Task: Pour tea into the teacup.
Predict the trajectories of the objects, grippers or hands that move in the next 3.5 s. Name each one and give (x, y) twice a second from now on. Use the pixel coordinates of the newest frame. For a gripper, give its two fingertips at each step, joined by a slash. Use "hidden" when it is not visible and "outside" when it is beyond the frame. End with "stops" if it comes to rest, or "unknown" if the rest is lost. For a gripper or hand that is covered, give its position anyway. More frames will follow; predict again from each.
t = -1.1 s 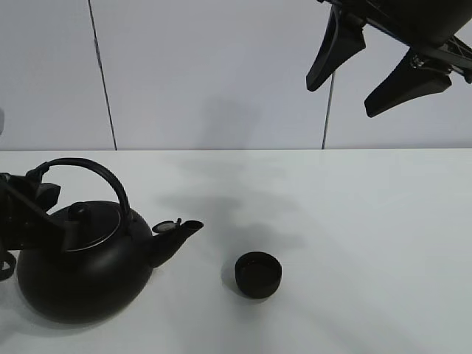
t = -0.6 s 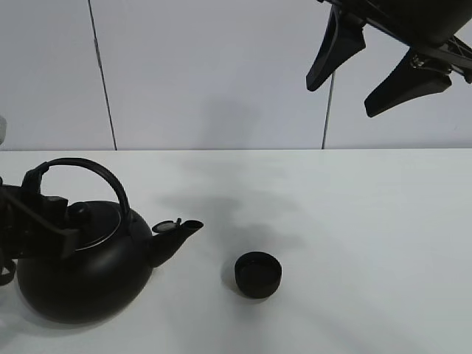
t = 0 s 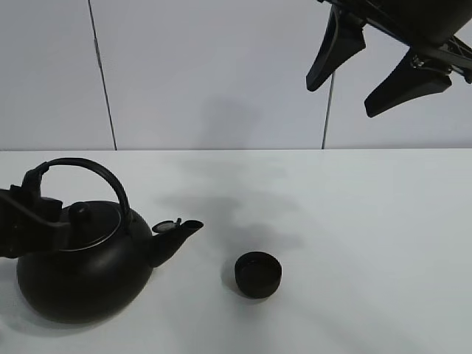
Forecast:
left gripper: (69, 235)/(62, 206) (63, 198)/(45, 183) (56, 161)/(29, 161) (96, 70)/(44, 101) (127, 50)/(74, 82) (135, 88)/(82, 113) stops
right gripper: (310, 89)/(369, 115) (310, 89)/(369, 115) (310, 89)/(369, 115) (310, 90)/(369, 116) (311, 95)/(371, 120) stops

